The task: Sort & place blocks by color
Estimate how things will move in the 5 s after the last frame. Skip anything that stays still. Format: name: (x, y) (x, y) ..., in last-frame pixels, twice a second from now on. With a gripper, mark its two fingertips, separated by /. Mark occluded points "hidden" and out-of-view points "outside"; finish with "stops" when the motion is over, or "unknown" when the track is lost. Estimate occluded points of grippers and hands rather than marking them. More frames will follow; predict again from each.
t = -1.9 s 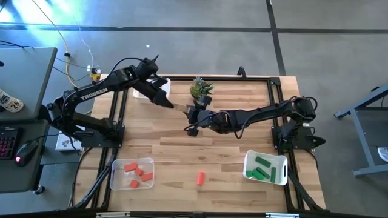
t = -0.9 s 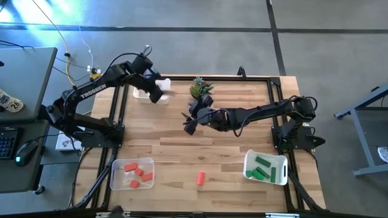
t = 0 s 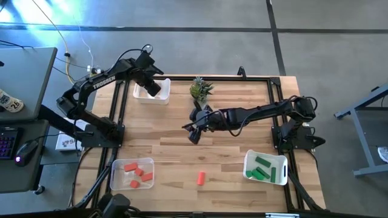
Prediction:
red block: (201, 178) (201, 178) (201, 178) (201, 178) (201, 178) (201, 178) (199, 176) (190, 158) (179, 127) (173, 111) (173, 106)
robot's left gripper: (151, 85)/(152, 86) (149, 84)/(153, 88) (157, 90)/(161, 93) (165, 110)/(168, 113) (163, 129)/(167, 132) (164, 133)/(168, 137) (164, 130)/(168, 133) (165, 119)/(169, 122) (165, 109)/(169, 111) (169, 106)/(173, 109) (168, 103)/(171, 106)
robot's right gripper: (185, 127)/(189, 119) (187, 133)/(191, 125) (191, 149)/(189, 140) (200, 170)/(193, 162) (206, 182)/(198, 176) (207, 182)/(198, 177) (204, 176)/(200, 174) (194, 158)/(192, 155) (184, 131)/(183, 127) (176, 112)/(177, 108) (177, 108)/(178, 105)

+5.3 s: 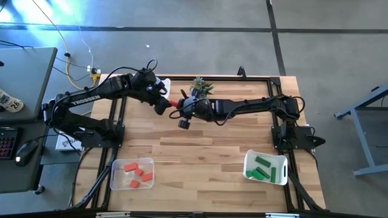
red block: (173, 104) (172, 109) (172, 107) (172, 104) hidden hidden hidden hidden hidden (144, 176) (146, 176)
robot's left gripper: (168, 102)/(171, 106) (168, 101)/(171, 105) (168, 102)/(172, 107) (168, 103)/(172, 107) (170, 103)/(171, 105) (166, 111)/(167, 113) (144, 132)/(145, 136) (132, 155)/(133, 159) (126, 167)/(129, 171) (129, 171)/(132, 176) (131, 174)/(135, 181)
robot's right gripper: (177, 107)/(179, 103) (176, 111)/(177, 107) (176, 110)/(177, 106) (173, 108)/(175, 104) (173, 109)/(175, 105) (170, 118)/(174, 107) (175, 127)/(178, 116) (175, 134)/(178, 123) (176, 139)/(178, 127) (176, 147)/(178, 136) (183, 153)/(183, 141)

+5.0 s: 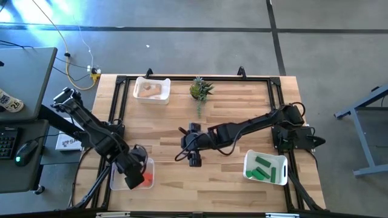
robot's left gripper: (131, 174)/(135, 181) (147, 146)/(148, 153) (137, 110)/(138, 118) (135, 108)/(133, 117) (143, 120)/(141, 128) (150, 126)/(149, 134) (152, 122)/(151, 130) (151, 117)/(152, 124) (150, 111)/(152, 117) stops
robot's right gripper: (183, 153)/(183, 141) (184, 150)/(185, 138) (175, 145)/(176, 133) (169, 136)/(173, 125) (164, 124)/(166, 114) (179, 107)/(180, 97) (219, 95)/(224, 84) (239, 104)/(243, 96) (240, 115)/(242, 107) (238, 121)/(239, 113) (238, 122)/(239, 114)

